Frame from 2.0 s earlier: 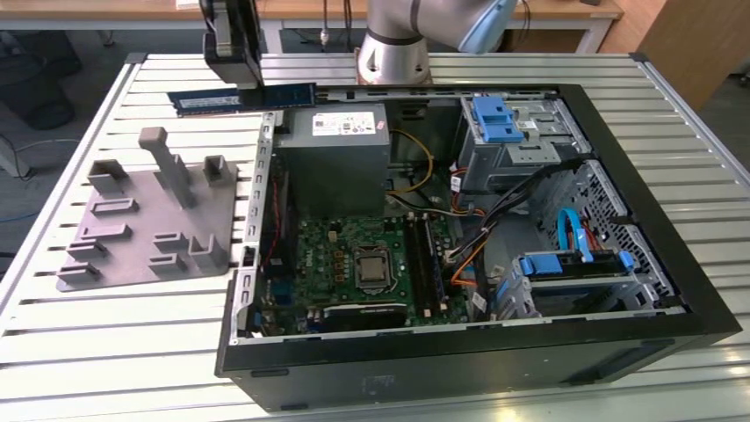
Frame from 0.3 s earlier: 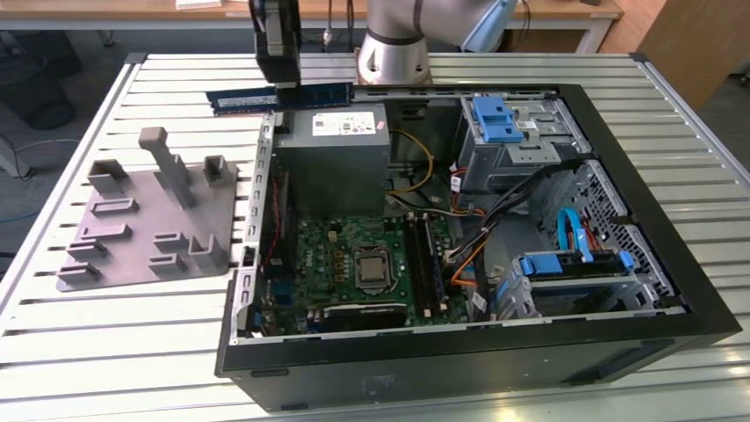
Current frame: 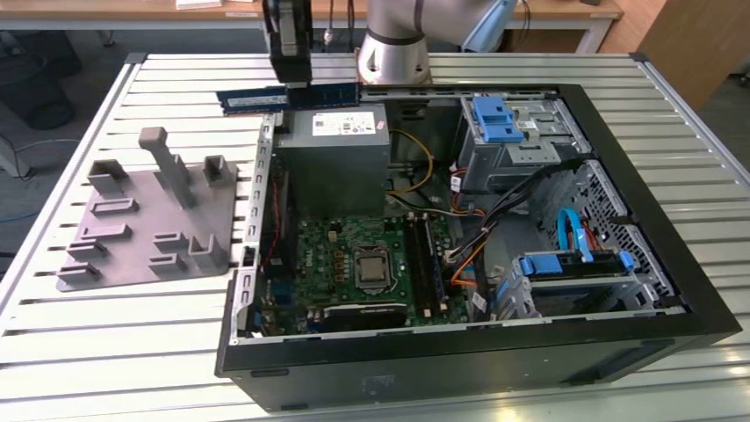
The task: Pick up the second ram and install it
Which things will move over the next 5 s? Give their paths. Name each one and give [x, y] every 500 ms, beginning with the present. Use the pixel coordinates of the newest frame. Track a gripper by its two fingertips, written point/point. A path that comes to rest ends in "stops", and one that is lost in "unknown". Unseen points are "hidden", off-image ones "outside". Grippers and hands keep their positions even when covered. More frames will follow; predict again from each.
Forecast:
blue RAM stick: [288, 98] [306, 98] [318, 98] [327, 98] [335, 98] [344, 98] [352, 98] [360, 98] [368, 98] [375, 98] [380, 101]
gripper: [301, 103]/[301, 106] [315, 103]/[315, 106] [327, 103]/[327, 106] [337, 103]/[337, 105] [347, 103]/[347, 105] [356, 103]/[356, 105] [364, 103]/[364, 105] [370, 102]/[371, 105] [376, 102]/[377, 105] [383, 102]/[384, 105] [385, 102]/[386, 105]

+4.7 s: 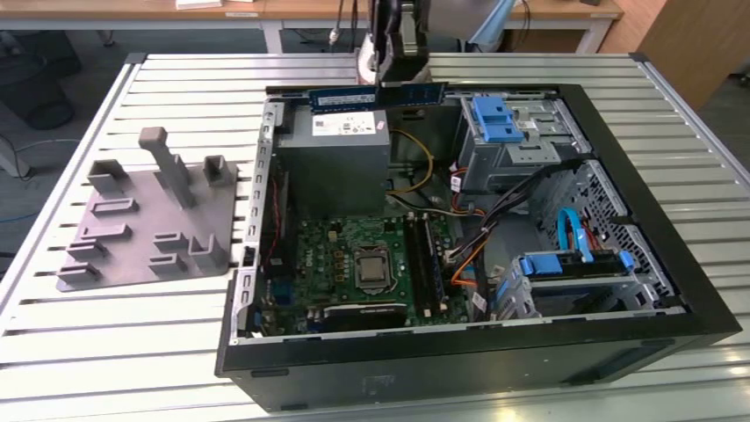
blue RAM stick: [377, 98] [381, 103] [386, 109] [393, 116] [397, 120] [400, 124] [403, 128] [405, 131] [407, 135] [408, 138] [410, 140]
gripper: [385, 102]/[385, 105] [386, 104]/[387, 107] [392, 112]/[393, 115] [400, 120]/[400, 123] [404, 125]/[405, 127] [407, 128]/[407, 131] [408, 132]/[409, 135] [411, 135]/[412, 138] [413, 138]/[413, 141] [414, 141]/[414, 144] [415, 144]/[416, 146]

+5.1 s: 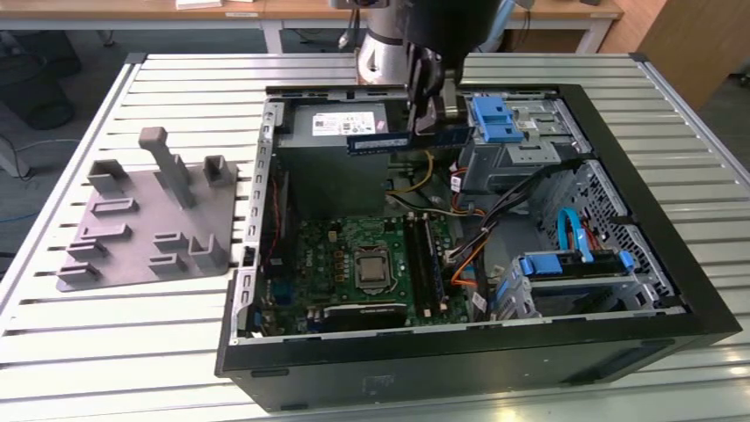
blue RAM stick: [410, 141] [412, 144] [413, 147] [414, 150] [415, 153] [417, 156] [417, 162] [417, 173] [418, 183] [418, 192] [419, 198]
gripper: [416, 144]/[416, 147] [417, 147]/[418, 150] [418, 150]/[419, 153] [420, 152]/[420, 155] [421, 155]/[422, 158] [423, 158]/[424, 160] [424, 164]/[425, 166] [425, 175]/[426, 178] [425, 185]/[426, 188] [425, 194]/[426, 197] [424, 201]/[425, 204]

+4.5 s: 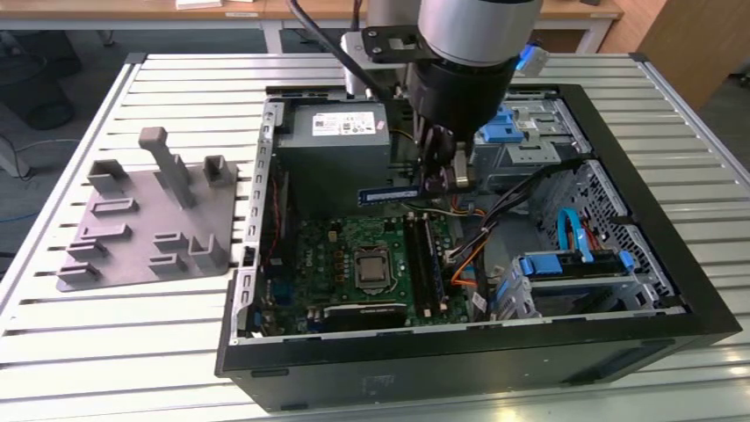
blue RAM stick: [418, 192] [419, 198] [419, 203] [419, 208] stops
gripper: [425, 194]/[426, 197] [424, 201]/[425, 204] [423, 211]/[424, 214] [423, 215]/[424, 218] stops

